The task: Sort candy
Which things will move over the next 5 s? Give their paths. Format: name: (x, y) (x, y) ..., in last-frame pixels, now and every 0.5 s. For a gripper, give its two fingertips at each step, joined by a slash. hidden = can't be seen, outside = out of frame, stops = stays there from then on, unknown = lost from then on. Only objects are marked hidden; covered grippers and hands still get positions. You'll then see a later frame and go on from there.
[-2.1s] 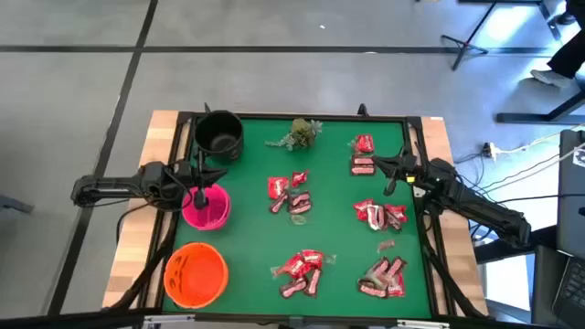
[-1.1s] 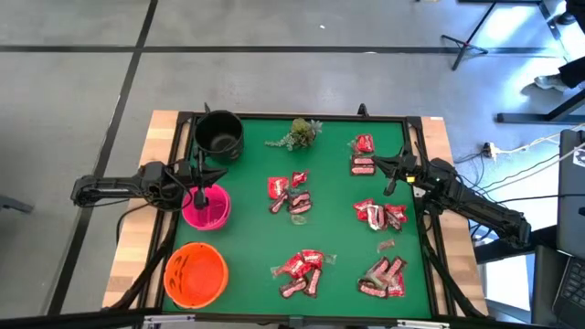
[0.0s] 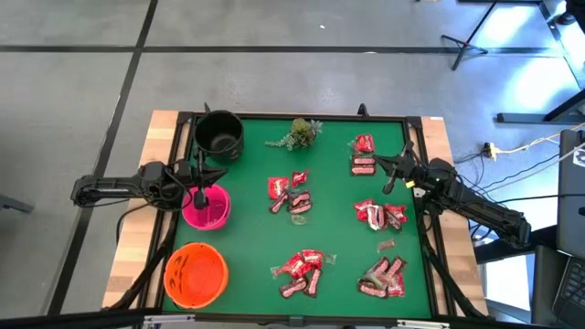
red candy packet: (364, 143) (364, 143) (364, 143) (364, 143) (364, 143) (364, 143) (364, 143) (363, 142) (362, 137) (360, 132) (352, 132)
robot's left gripper: (228, 171)/(228, 171) (228, 171)/(228, 171) (229, 171)/(229, 171) (229, 172)/(229, 172) (229, 172)/(229, 172) (228, 171)/(228, 171) (228, 170)/(228, 170) (227, 164)/(227, 164) (224, 156)/(226, 164) (225, 151)/(228, 160) (243, 150)/(246, 159)
robot's right gripper: (372, 157)/(372, 157) (371, 159)/(371, 159) (382, 152)/(382, 152) (369, 143)/(369, 143) (367, 137)/(368, 137) (361, 148)/(362, 147) (359, 148)/(367, 140) (363, 143)/(371, 138) (361, 145)/(368, 141) (365, 138)/(366, 137) (350, 128)/(351, 128)

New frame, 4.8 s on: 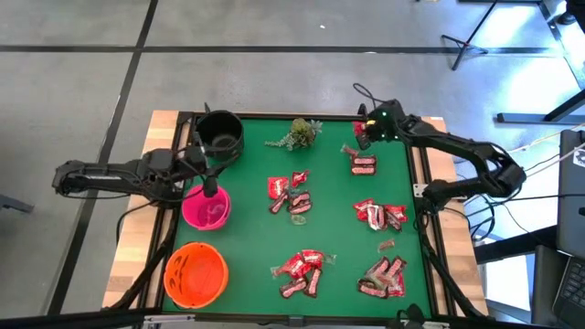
red candy packet: (359, 129) (340, 136) (321, 144) (303, 152) (295, 153) (290, 155) (250, 186) (201, 236) (195, 260) (201, 268) (203, 271)
robot's left gripper: (234, 151)/(237, 160) (257, 149)/(260, 160) (286, 149)/(289, 168) (293, 150)/(297, 169) (294, 151)/(298, 164) (292, 155)/(292, 156) (246, 187)/(246, 187) (202, 234)/(202, 234) (193, 255)/(194, 262) (213, 223)/(214, 235) (217, 192)/(218, 202)
robot's right gripper: (362, 130)/(363, 130) (331, 137)/(331, 137) (318, 146)/(318, 146) (305, 152)/(305, 152) (296, 155)/(296, 155) (296, 159)/(297, 155) (308, 157)/(312, 141) (309, 157)/(313, 141) (309, 157)/(313, 142) (314, 162)/(318, 147) (335, 150)/(342, 138)

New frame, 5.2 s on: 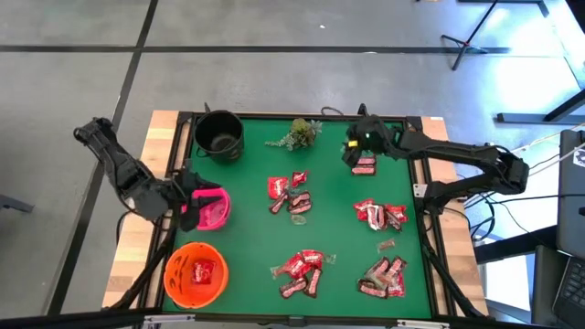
small pink candy in clear wrapper: (349, 151) (349, 151) (348, 150) (343, 149) (322, 151) (305, 160) (297, 158) (295, 160) (286, 161) (240, 171) hidden
robot's left gripper: (222, 187)/(224, 197) (236, 184)/(237, 193) (236, 177)/(238, 185) (238, 170)/(240, 178) (252, 161)/(257, 174) (278, 163)/(280, 177) (290, 159)/(293, 174) (295, 159)/(297, 170) (293, 166)/(293, 166) (235, 177)/(235, 177) (201, 198)/(202, 200)
robot's right gripper: (343, 143)/(351, 132) (346, 151)/(353, 141) (349, 151)/(354, 146) (346, 147)/(346, 147) (314, 155)/(314, 154) (302, 160)/(302, 159) (293, 159)/(293, 158) (292, 161)/(292, 160) (294, 165)/(293, 158) (305, 163)/(307, 147) (305, 164)/(308, 148)

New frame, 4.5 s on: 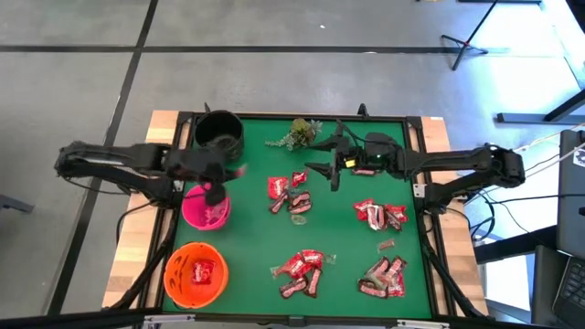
small pink candy in clear wrapper: (240, 171) hidden hidden hidden hidden hidden hidden hidden hidden hidden (215, 202)
brown candy bar: (363, 170) (363, 170) (363, 170) (363, 170) (363, 170) (363, 170) (363, 170) (361, 170) (350, 168) (338, 166) (325, 162)
pink plastic bowl: (206, 207) (206, 206) (206, 206) (206, 203) (208, 196) stops
robot's left gripper: (235, 177)/(235, 177) (201, 198)/(202, 200) (202, 192)/(205, 200) (216, 182)/(219, 191) (219, 182)/(222, 191) (236, 171)/(236, 181) (243, 171)/(243, 182) (245, 173)/(244, 183) (245, 173)/(245, 183) (245, 167)/(246, 177) (259, 159)/(262, 171)
robot's right gripper: (305, 163)/(307, 147) (305, 164)/(308, 148) (305, 163)/(308, 147) (305, 163)/(308, 147) (307, 162)/(311, 147) (341, 159)/(348, 146) (362, 172)/(369, 159) (362, 175)/(368, 164) (362, 177)/(366, 170) (352, 173)/(353, 171) (309, 167)/(309, 163)

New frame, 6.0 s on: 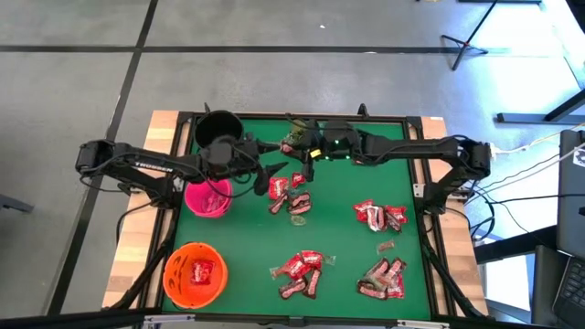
robot's left gripper: (282, 147)/(287, 162) (282, 148)/(284, 152) (276, 144)/(276, 144) (228, 122)/(228, 122) (214, 121)/(218, 124) (228, 119)/(235, 128) (251, 132)/(254, 143) (260, 144)/(262, 155) (260, 144)/(262, 156) (260, 147)/(262, 159) (253, 133)/(258, 145)
robot's right gripper: (283, 156)/(284, 152) (283, 158)/(284, 154) (286, 159)/(287, 150) (298, 151)/(303, 136) (311, 148)/(316, 134) (347, 143)/(354, 131) (363, 150)/(371, 142) (362, 160)/(370, 152) (359, 153)/(367, 146) (355, 157)/(362, 148) (351, 146)/(359, 136)

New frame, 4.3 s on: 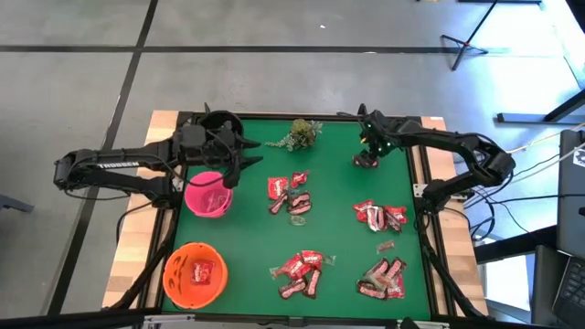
robot's left gripper: (260, 147)/(262, 159) (251, 136)/(256, 147) (257, 141)/(260, 153) (259, 157)/(261, 170) (260, 163)/(261, 176) stops
robot's right gripper: (362, 159)/(370, 151) (349, 149)/(356, 139) (347, 158)/(354, 148) (359, 172)/(368, 163) (367, 173)/(377, 165) (368, 170)/(378, 162) (367, 171)/(377, 164) (368, 160)/(378, 156) (368, 160)/(378, 157) (365, 162)/(372, 159) (365, 159)/(365, 159)

